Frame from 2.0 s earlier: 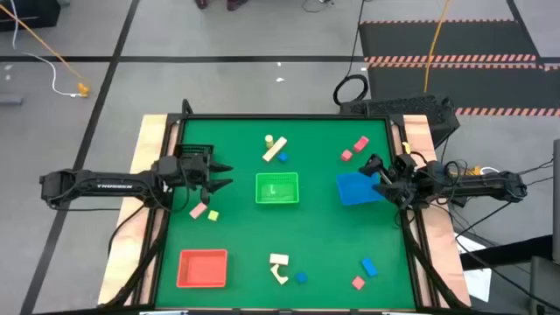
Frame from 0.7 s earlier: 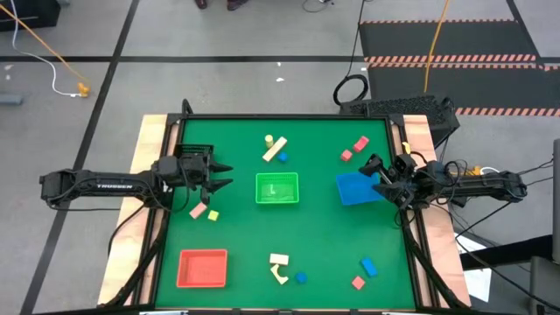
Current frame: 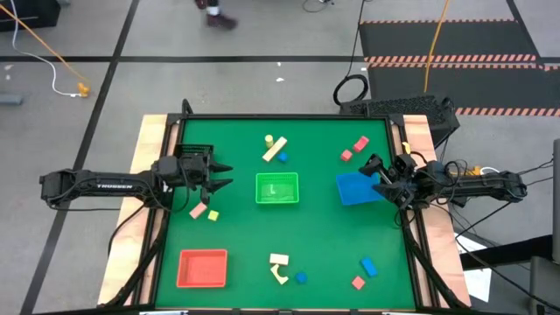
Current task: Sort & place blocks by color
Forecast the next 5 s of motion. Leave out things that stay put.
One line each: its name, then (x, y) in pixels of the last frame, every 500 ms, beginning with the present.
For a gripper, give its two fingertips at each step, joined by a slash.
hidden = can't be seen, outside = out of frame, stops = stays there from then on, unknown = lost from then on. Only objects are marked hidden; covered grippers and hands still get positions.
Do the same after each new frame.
robot's left gripper: (233, 169)/(233, 181) (233, 169)/(233, 181) (231, 165)/(231, 177) (235, 164)/(234, 175) (239, 191)/(239, 199) (238, 207)/(240, 217) (219, 203)/(226, 212) (211, 202)/(222, 210) (208, 209)/(219, 218) (212, 213)/(218, 219) (219, 209)/(223, 214)

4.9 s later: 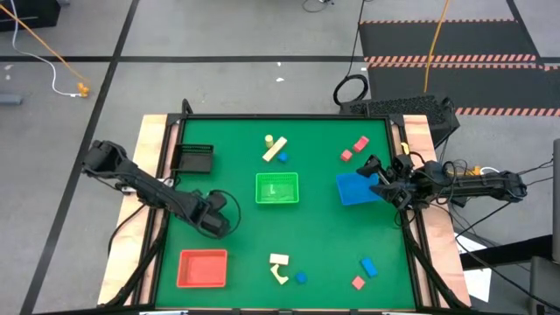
robot's left gripper: (215, 210)/(220, 215) (229, 182)/(234, 189) (201, 150)/(207, 154) (190, 155)/(197, 157) (191, 157)/(201, 159) (195, 155)/(209, 158) (219, 184)/(230, 193) (203, 200)/(214, 211) (194, 202)/(206, 213) stops

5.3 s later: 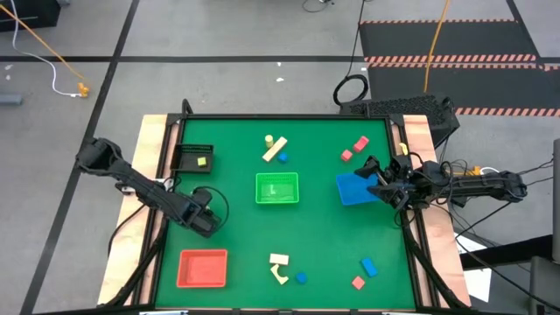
short wooden block: hidden hidden (252, 187) (262, 186) (273, 185) (280, 184) stops
robot's left gripper: (201, 211)/(207, 215) (218, 206)/(223, 210) (254, 184)/(258, 191) (281, 183)/(284, 191) (284, 181)/(287, 188) (278, 178)/(285, 188) (274, 159)/(283, 169) (264, 141)/(274, 149) (259, 139)/(270, 147) (263, 138)/(275, 146) (268, 137)/(276, 144)

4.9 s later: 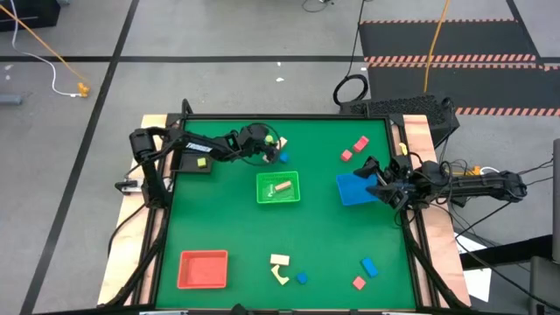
yellow cylinder: (269, 142) (267, 139) (260, 127) hidden hidden hidden hidden hidden hidden hidden (186, 165)
robot's left gripper: (267, 137)/(277, 145) (269, 138)/(274, 141) (260, 122)/(266, 126) (222, 121)/(229, 124) (200, 140)/(207, 143) (189, 151)/(196, 153) (186, 155)/(195, 157) (193, 151)/(202, 153) (233, 141)/(245, 146) (249, 148)/(259, 154) (270, 151)/(278, 158)

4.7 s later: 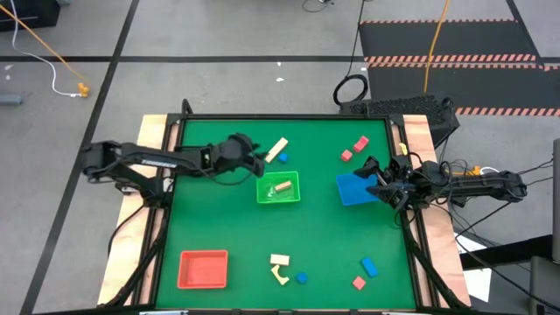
long wooden block: (276, 150) (276, 150) (276, 150) (276, 150) (277, 153) (282, 163) (287, 172) (288, 183) (283, 197) (282, 203) (282, 203)
robot's left gripper: (261, 147)/(269, 154) (267, 149)/(276, 155) (264, 148)/(278, 157) (264, 153)/(276, 162) (268, 156)/(273, 160) (272, 147)/(276, 150) (282, 162)/(285, 168) (273, 189)/(276, 195) (270, 193)/(274, 202) (274, 193)/(277, 200) (273, 197)/(276, 204)
robot's right gripper: (367, 188)/(355, 174) (366, 189)/(354, 174) (366, 189)/(354, 174) (366, 189)/(354, 174) (366, 189)/(354, 174) (366, 189)/(354, 174) (366, 189)/(354, 174) (368, 184)/(357, 169) (373, 178)/(361, 164) (371, 161)/(362, 151) (361, 156)/(360, 146)

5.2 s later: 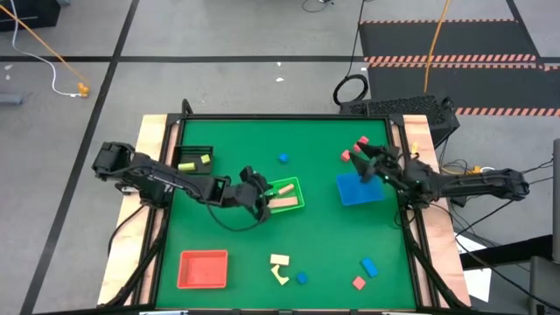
red cube: (347, 155) (347, 155) (347, 155) (346, 155) (342, 155) (335, 146) (332, 179) (351, 191) hidden (350, 196) (350, 196)
robot's left gripper: (274, 187)/(277, 194) (273, 175)/(277, 182) (271, 176)/(275, 182) (270, 176)/(274, 183) (270, 176)/(274, 183) (270, 176)/(274, 183) (270, 176)/(274, 183) (270, 176)/(274, 183) (270, 176)/(274, 183) (270, 167)/(274, 174) (273, 163)/(277, 171)
robot's right gripper: (352, 149)/(359, 141) (339, 149)/(352, 143) (335, 154)/(348, 150) (336, 156)/(349, 150) (336, 157)/(340, 155) (331, 146)/(334, 144) (331, 179)/(331, 178) (349, 192)/(352, 190) (359, 186)/(363, 183) (351, 191)/(363, 184) (336, 185)/(347, 177)

